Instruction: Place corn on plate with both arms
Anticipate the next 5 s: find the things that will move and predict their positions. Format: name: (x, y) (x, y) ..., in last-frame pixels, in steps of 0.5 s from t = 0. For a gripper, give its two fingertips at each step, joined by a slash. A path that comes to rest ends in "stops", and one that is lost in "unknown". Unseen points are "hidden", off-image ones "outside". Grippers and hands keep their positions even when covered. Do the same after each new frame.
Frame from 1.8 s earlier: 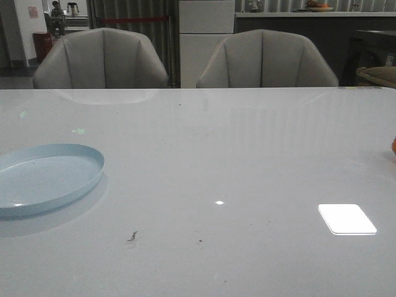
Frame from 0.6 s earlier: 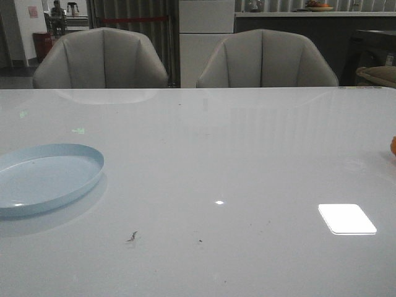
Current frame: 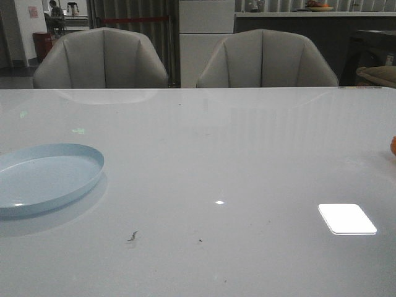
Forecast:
light blue plate: (38, 179) (38, 179) (38, 179) (38, 179) (40, 180) (44, 180) (53, 173) (85, 136) (118, 99) (147, 129) (177, 160)
robot's left gripper: outside outside outside outside outside/(2, 157) outside outside (1, 103)/(9, 102) (61, 81)/(69, 79) (140, 124)/(147, 123) (141, 171)/(148, 171)

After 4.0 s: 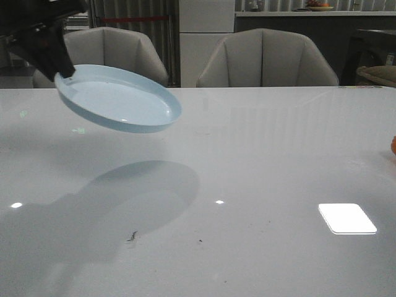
light blue plate: (118, 98) (148, 129) (178, 160) (202, 186) stops
robot's left gripper: (64, 81)/(71, 79) (140, 126)/(147, 125) (141, 172)/(148, 171) (135, 166)/(152, 165) (103, 14)/(120, 18) outside stops

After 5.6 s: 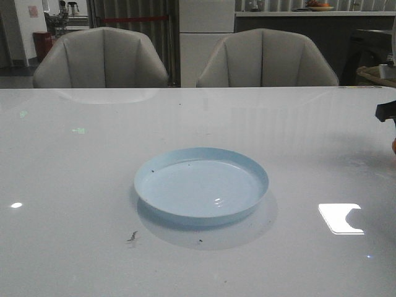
orange corn cob: (395, 146) (317, 113) (250, 93) (232, 124) (213, 156) (201, 176) stops
robot's right gripper: outside (353, 54)/(382, 52) (215, 53)/(242, 50) (183, 119)/(212, 114) (181, 136)/(212, 130) (178, 91)/(213, 87) outside outside stops

